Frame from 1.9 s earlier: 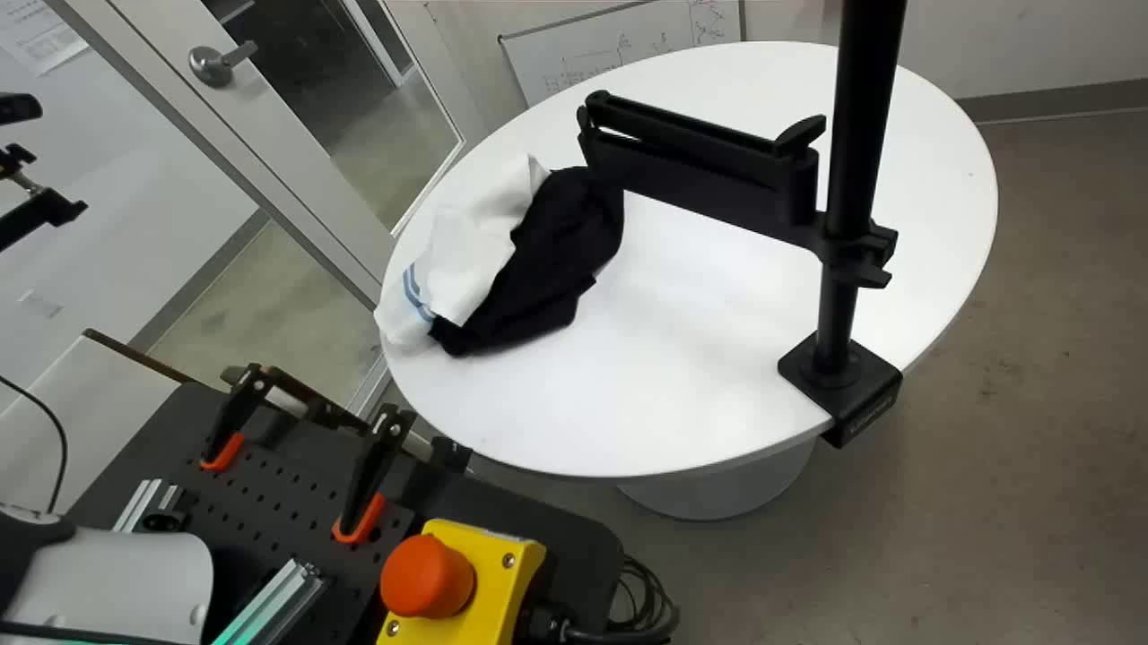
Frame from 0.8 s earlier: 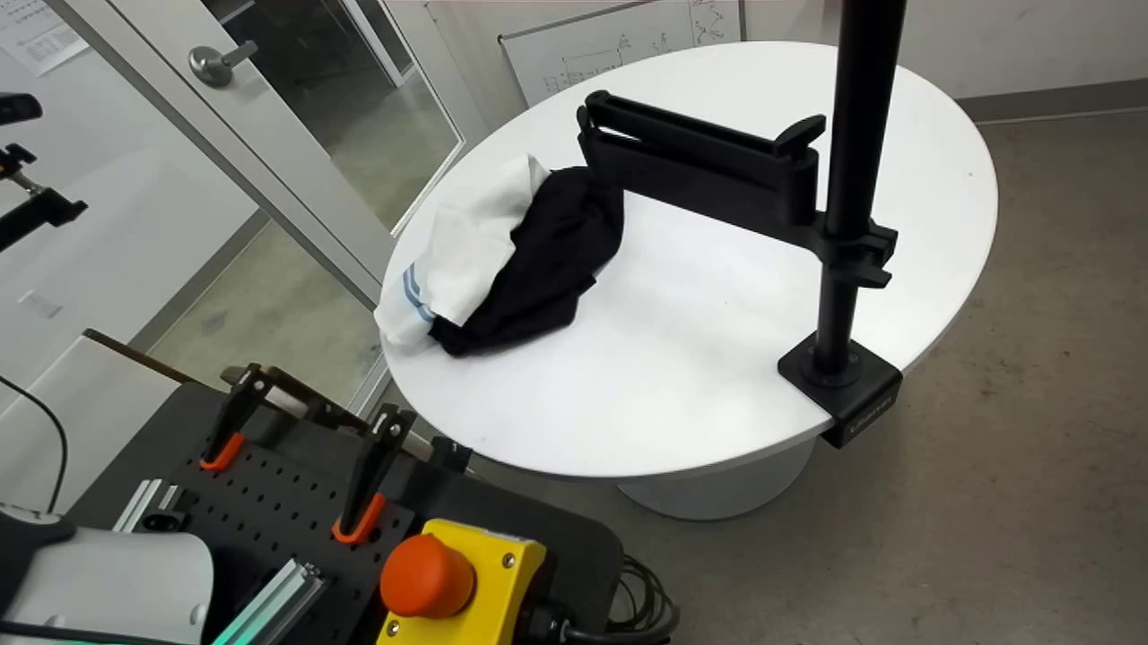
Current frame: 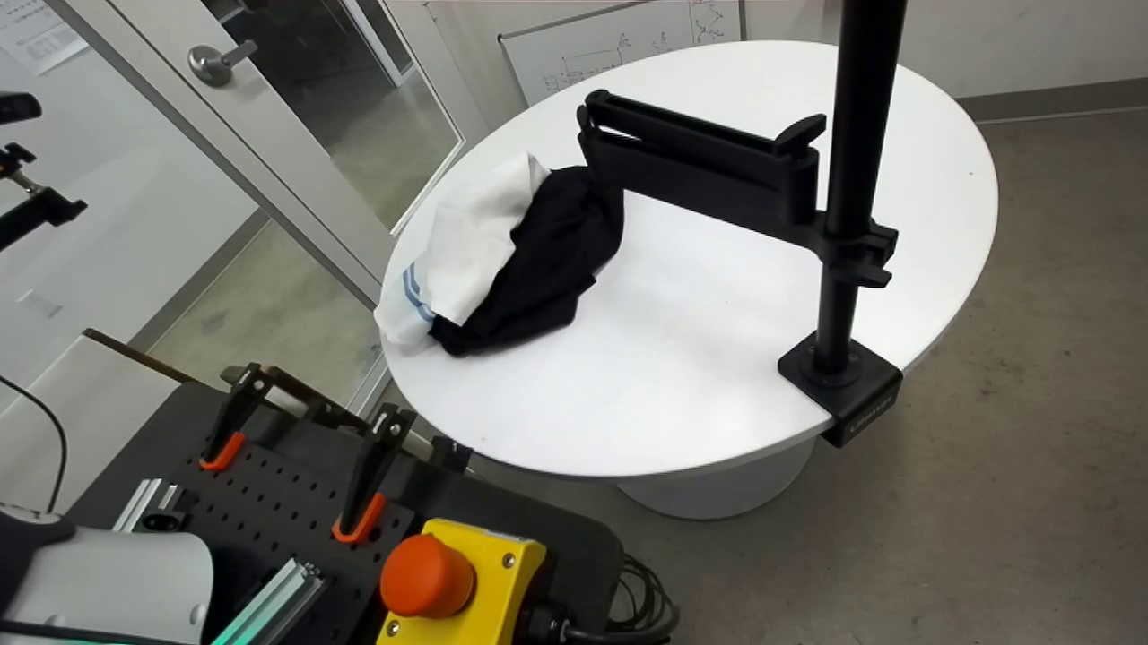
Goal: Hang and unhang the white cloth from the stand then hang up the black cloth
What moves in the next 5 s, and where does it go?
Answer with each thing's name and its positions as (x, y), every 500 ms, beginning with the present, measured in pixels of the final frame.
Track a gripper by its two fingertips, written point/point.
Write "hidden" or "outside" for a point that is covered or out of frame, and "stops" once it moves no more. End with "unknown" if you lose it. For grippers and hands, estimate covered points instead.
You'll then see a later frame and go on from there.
white cloth with blue stripes: (459, 254) (459, 254) (459, 254) (459, 254) (459, 254) (459, 254) (459, 254) (459, 254) (461, 252) (474, 209) (454, 159)
gripper: outside/(269, 11) (381, 47)/(313, 87) (449, 98)/(392, 137) (484, 137)/(434, 167) (492, 130)/(449, 149) (526, 139)/(487, 156) (532, 148)/(495, 165) (529, 179)/(512, 186) (520, 181)/(519, 181) (500, 130)/(499, 131) (436, 68)/(435, 69)

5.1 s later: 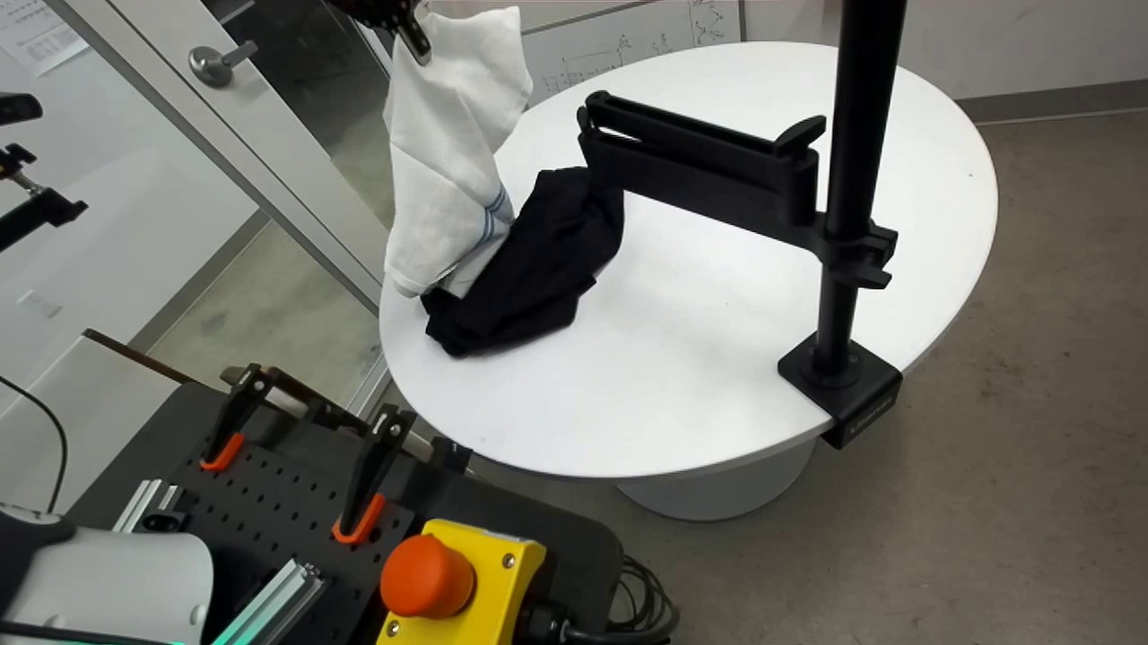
white cloth with blue stripes: (450, 152) (423, 130) (386, 130) (352, 156) (405, 174) (508, 156) (574, 147) (621, 147) (649, 151) (667, 188) (678, 222)
gripper: (426, 60)/(425, 60) outside outside outside outside outside outside outside outside outside outside

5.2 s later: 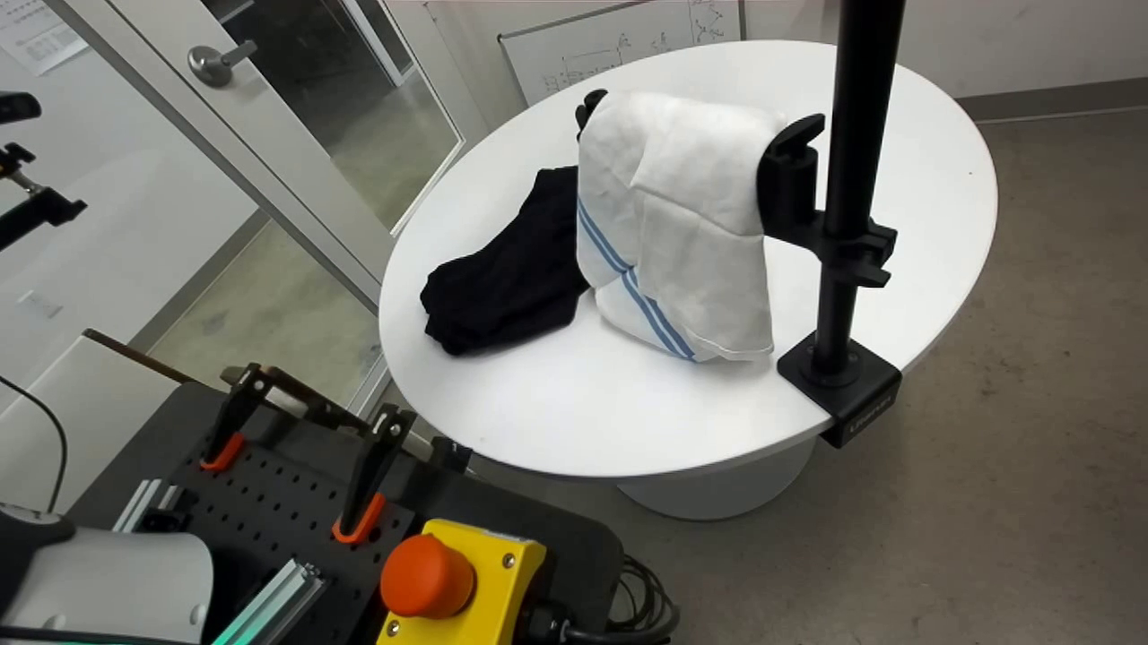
white cloth with blue stripes: (678, 222) (678, 222) (678, 222) (678, 222) (678, 222) (678, 222) (678, 222) (678, 222) (679, 221) (680, 216) (667, 199)
gripper: outside outside outside outside outside (695, 58)/(655, 43) (698, 86)/(675, 59) (704, 120)/(685, 90) (702, 135)/(689, 116) (701, 123)/(698, 119) (695, 116)/(692, 112)

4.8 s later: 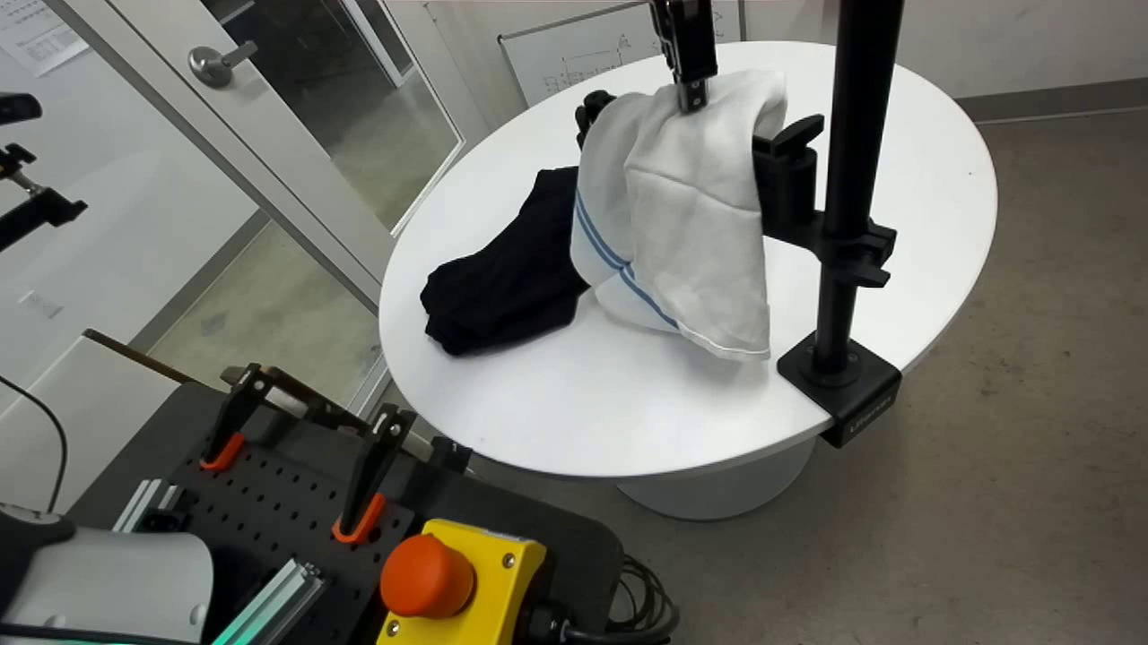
white cloth with blue stripes: (680, 211) (648, 181) (592, 115) (478, 81) (417, 114) (387, 145) (350, 156) (319, 158) (389, 177) (421, 200) (443, 247)
gripper: (701, 121)/(698, 117) (668, 82)/(665, 78) outside outside outside (332, 49)/(325, 49) (294, 64)/(287, 65) (271, 55)/(263, 56) (350, 87)/(344, 89) (393, 107)/(379, 110) (413, 99)/(376, 105)

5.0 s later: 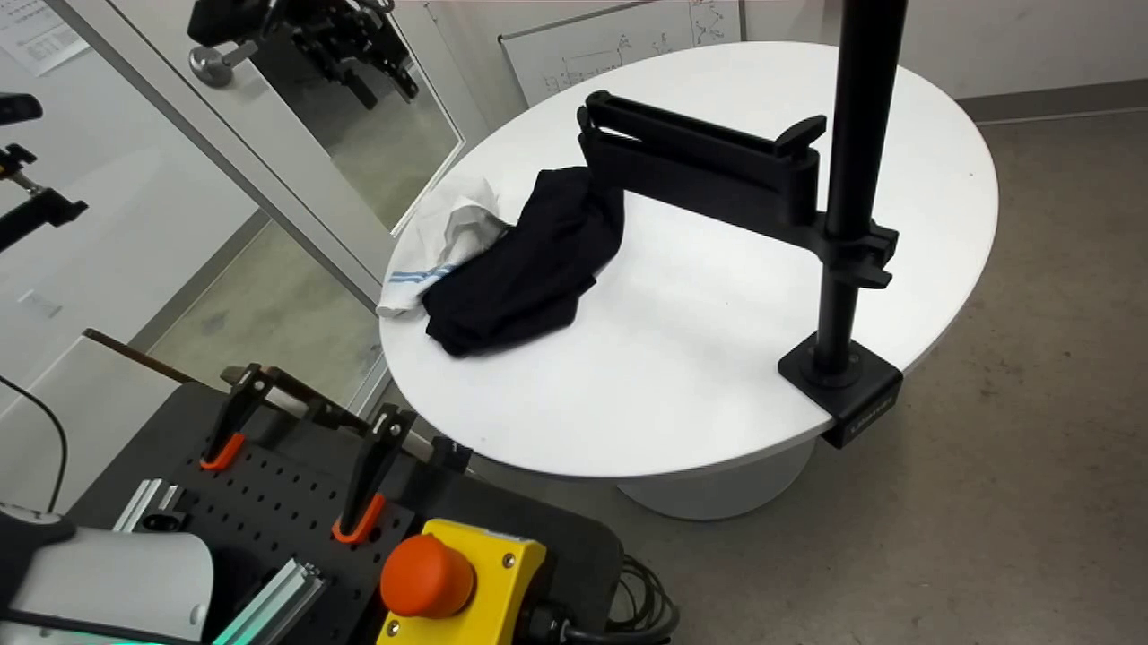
gripper: (413, 99)/(376, 105) (467, 73)/(422, 80) (559, 86)/(507, 89) (551, 125)/(496, 128) (550, 132)/(496, 134) (563, 181)/(509, 183) (556, 212)/(504, 215) (553, 220)/(503, 225) (546, 229)/(500, 233) (546, 249)/(523, 251) (543, 255)/(541, 256)

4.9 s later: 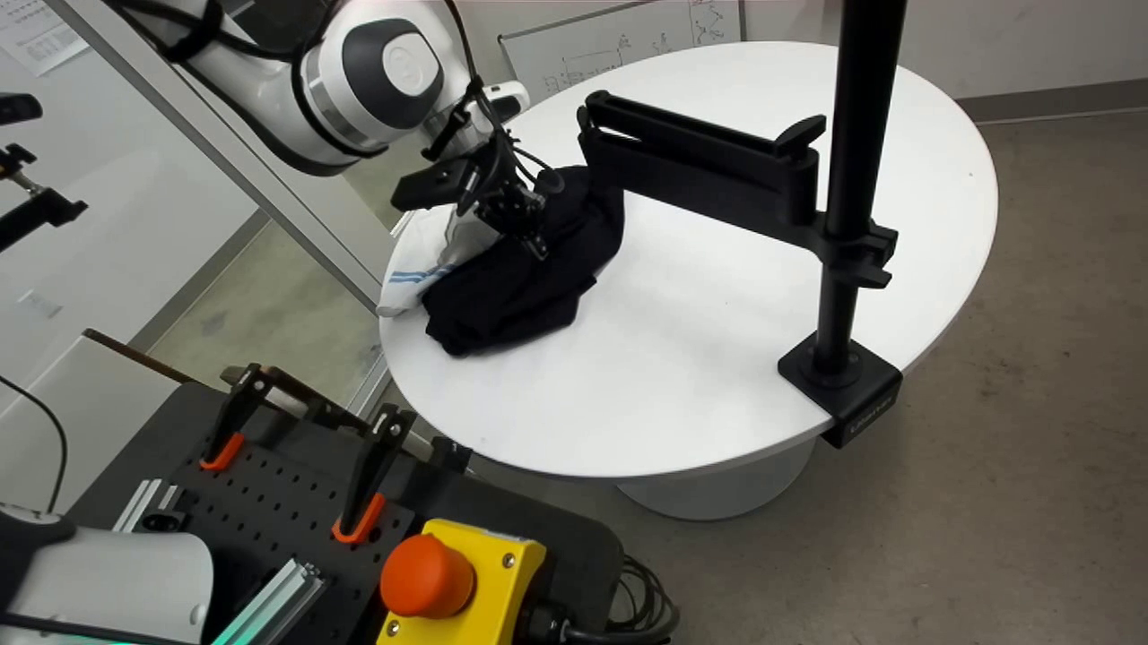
black cloth: (531, 265) (529, 257) (528, 249) (516, 230) (486, 215) (491, 187) (529, 155) (586, 127) (628, 115) (667, 120) (694, 122)
gripper: (543, 255)/(541, 256) (544, 241)/(543, 241) (513, 185)/(512, 185) (465, 125)/(463, 125) (406, 84)/(405, 84) outside outside outside outside outside outside

